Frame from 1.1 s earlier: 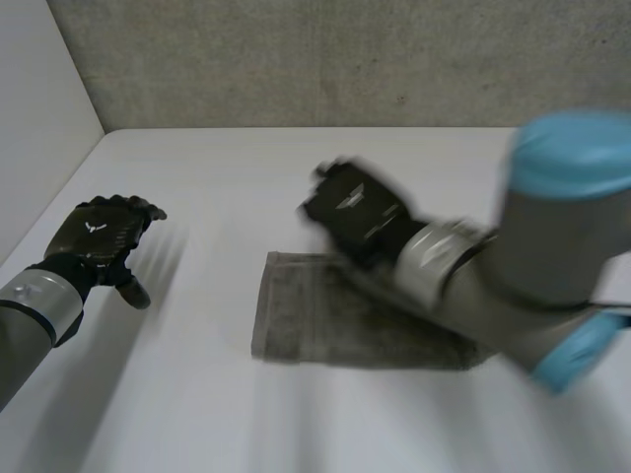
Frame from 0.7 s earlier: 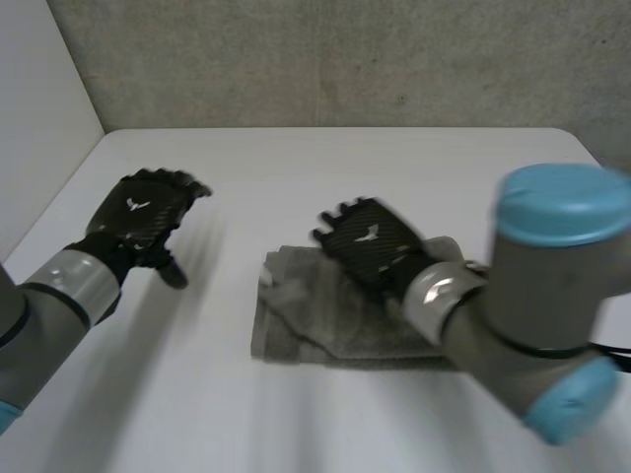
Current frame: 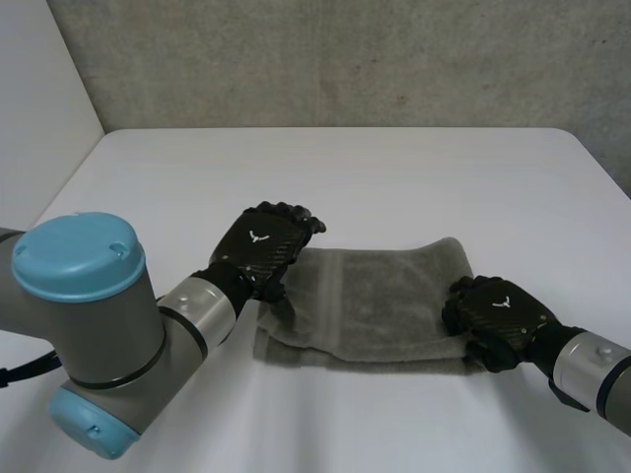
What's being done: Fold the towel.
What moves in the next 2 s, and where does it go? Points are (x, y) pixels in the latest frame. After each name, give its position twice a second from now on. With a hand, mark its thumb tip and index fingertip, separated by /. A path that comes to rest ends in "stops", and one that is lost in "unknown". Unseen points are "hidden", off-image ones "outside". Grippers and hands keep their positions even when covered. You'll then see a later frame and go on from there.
gray towel: (365, 305) (319, 304) (314, 311) (314, 311) (308, 313)
left robot hand: (288, 316)/(323, 229) (215, 278)/(236, 181) (205, 252)/(219, 158) (265, 293)/(288, 204) (273, 341)/(294, 259)
right robot hand: (470, 349)/(448, 317) (288, 284)/(268, 260) (327, 323)/(253, 260) (382, 336)/(351, 250) (356, 337)/(344, 259)

